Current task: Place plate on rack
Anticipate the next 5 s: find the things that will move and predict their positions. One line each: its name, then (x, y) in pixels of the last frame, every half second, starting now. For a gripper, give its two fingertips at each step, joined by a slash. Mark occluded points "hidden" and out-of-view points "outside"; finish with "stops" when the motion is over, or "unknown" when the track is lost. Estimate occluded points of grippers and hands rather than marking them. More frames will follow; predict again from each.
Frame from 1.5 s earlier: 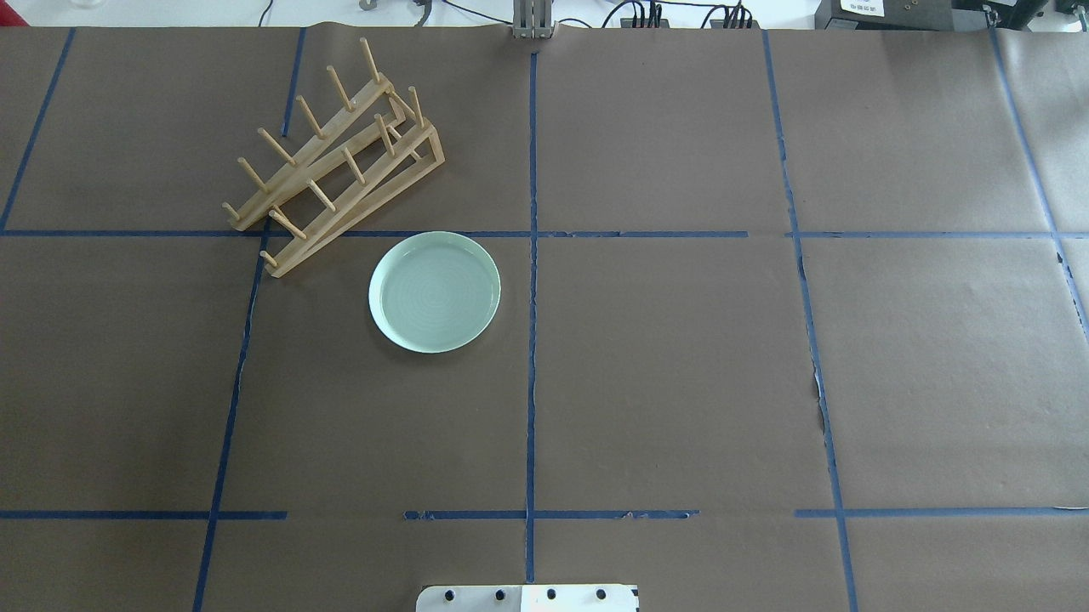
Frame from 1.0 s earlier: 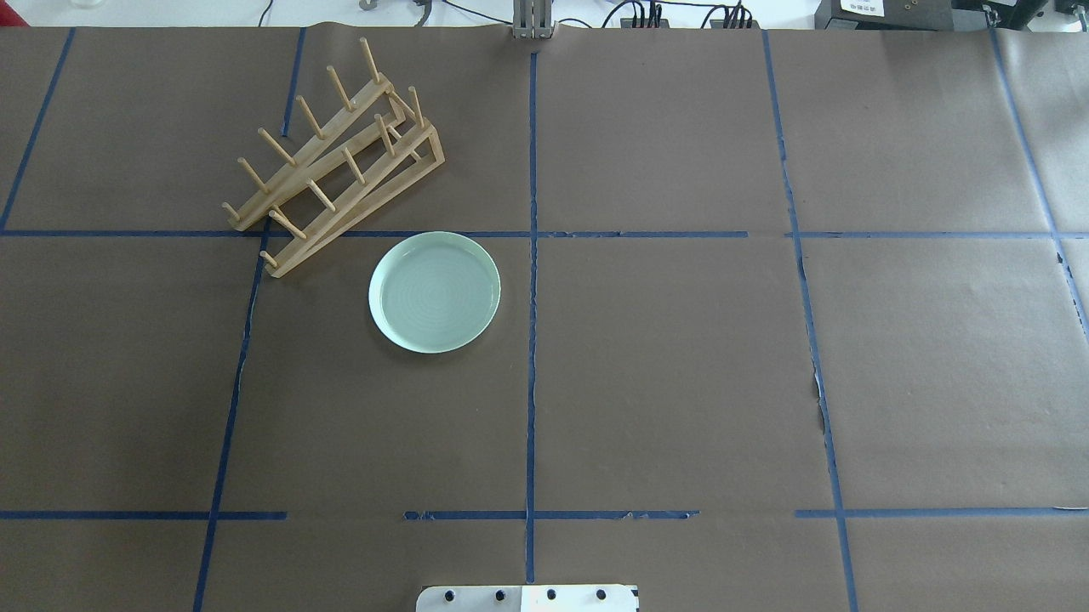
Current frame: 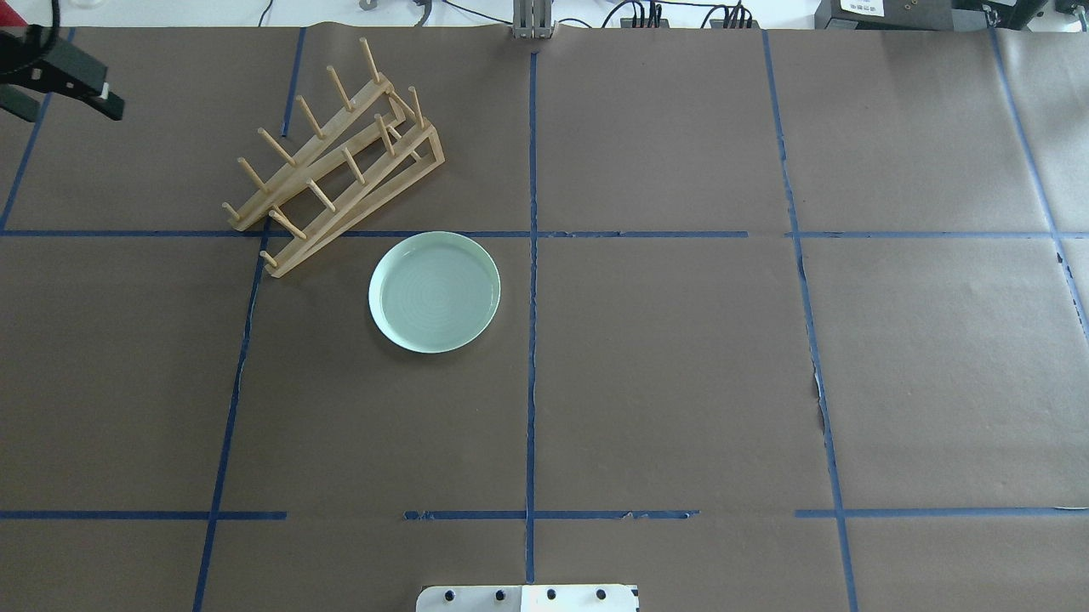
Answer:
robot's left gripper: (46, 118)/(124, 116) (267, 190)/(348, 184) (379, 227)/(458, 227) (431, 271)/(502, 270) (461, 303)/(524, 300) (464, 304)/(523, 302) (468, 301)/(519, 299) (479, 301)/(509, 300) (478, 302)/(507, 301) (491, 301)/(497, 301) (502, 289)/(504, 289)

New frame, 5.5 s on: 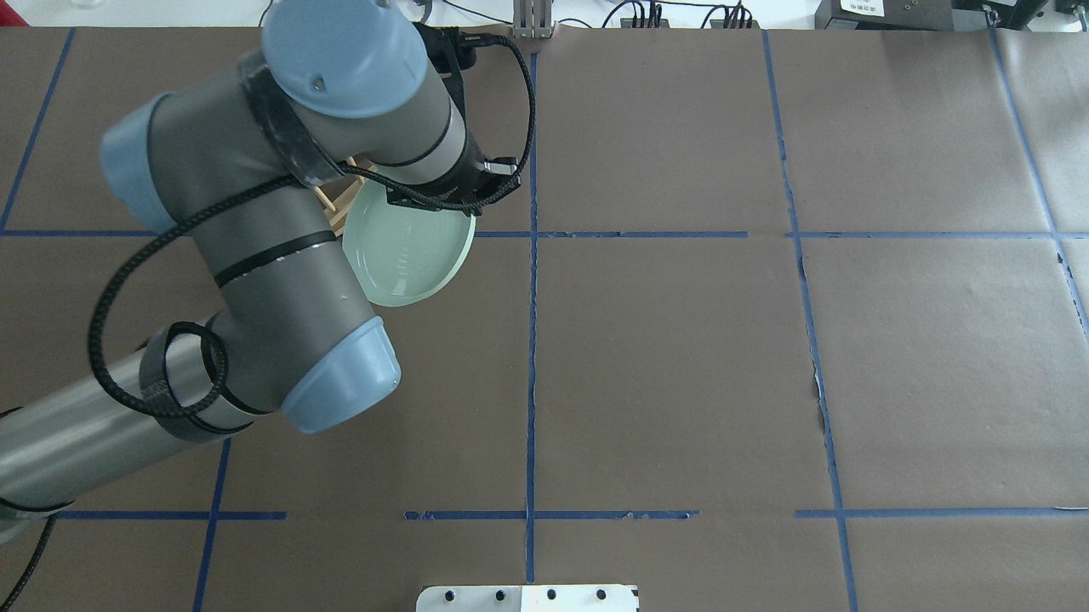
pale green plate: (410, 236) (364, 130) (361, 65) (361, 19) (353, 18) (345, 17) (342, 23) (347, 37) (351, 50) (354, 59) (365, 75)
robot's left gripper: (474, 212)/(477, 212) (421, 81)/(423, 80) outside outside outside outside outside outside outside (313, 2)/(312, 0) (322, 23)/(321, 18)

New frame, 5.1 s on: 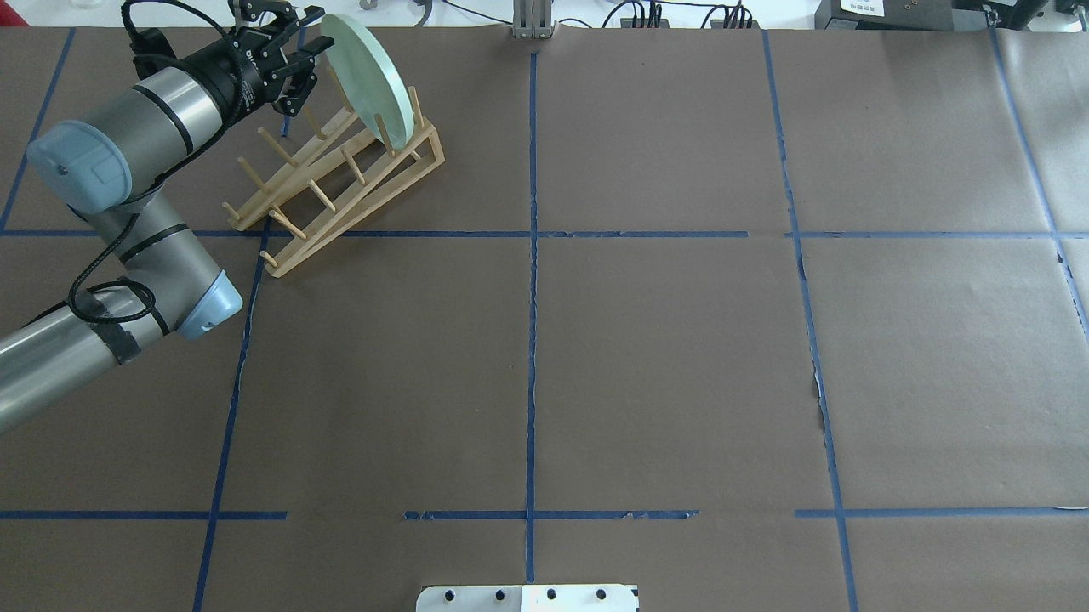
robot's left gripper: (326, 32)/(321, 17) (331, 68)/outside (320, 57)/outside (280, 60)/(317, 22) (154, 43)/(217, 42) (29, 11)/(105, 37) outside outside outside outside outside

